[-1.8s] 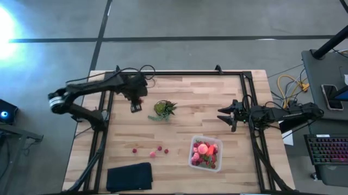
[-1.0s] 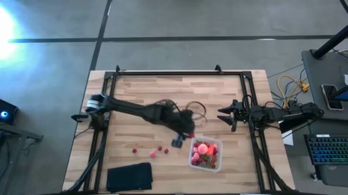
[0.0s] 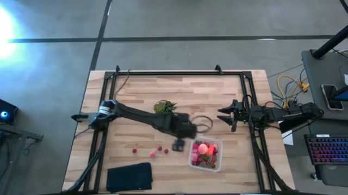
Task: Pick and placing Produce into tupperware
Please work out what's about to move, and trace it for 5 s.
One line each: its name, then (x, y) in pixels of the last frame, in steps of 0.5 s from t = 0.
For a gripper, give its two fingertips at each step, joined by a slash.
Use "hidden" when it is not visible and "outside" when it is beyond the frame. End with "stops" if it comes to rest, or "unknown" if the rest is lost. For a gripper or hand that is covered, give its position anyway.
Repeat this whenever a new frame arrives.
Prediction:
robot's left gripper: (190, 129)/(188, 140) (144, 126)/(145, 133) (129, 139)/(130, 146) (134, 144)/(133, 153) (136, 146)/(136, 156) (137, 146)/(137, 151) (140, 147)/(140, 150) (152, 145)/(152, 148) (184, 148)/(184, 151) (206, 156)/(205, 159) (192, 143)/(193, 153)

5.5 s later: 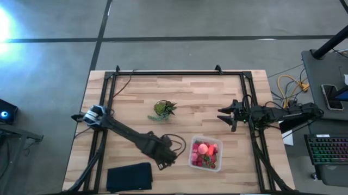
small pink fruit: hidden hidden (152, 154) hidden hidden hidden hidden (202, 154) stops
robot's left gripper: (158, 147)/(162, 156) (153, 151)/(156, 160) (152, 149)/(154, 158) (155, 151)/(157, 160) (155, 152)/(156, 157) (165, 152)/(166, 156) (197, 143)/(197, 148) (203, 148)/(203, 156) (166, 144)/(165, 151) (161, 144)/(162, 151) (161, 144)/(162, 151)

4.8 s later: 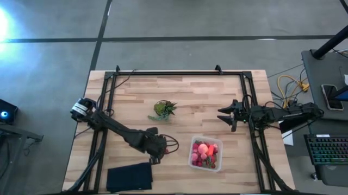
robot's left gripper: (162, 144)/(163, 151) (162, 145)/(163, 151) (162, 146)/(163, 151) (168, 145)/(169, 147) (200, 139)/(200, 142) (201, 147)/(201, 154) (170, 141)/(171, 148) (167, 146)/(169, 152) stops

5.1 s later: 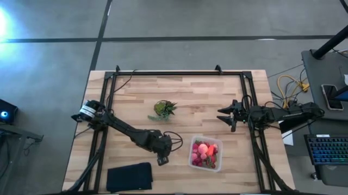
robot's left gripper: (168, 148)/(169, 153) (169, 150)/(170, 152) (172, 150)/(173, 152) (194, 143)/(194, 145) (203, 149)/(203, 152) (198, 143)/(198, 152) (173, 131)/(173, 140) (151, 136)/(151, 142) (137, 114)/(135, 120) (133, 113)/(132, 119) (135, 113)/(136, 119)

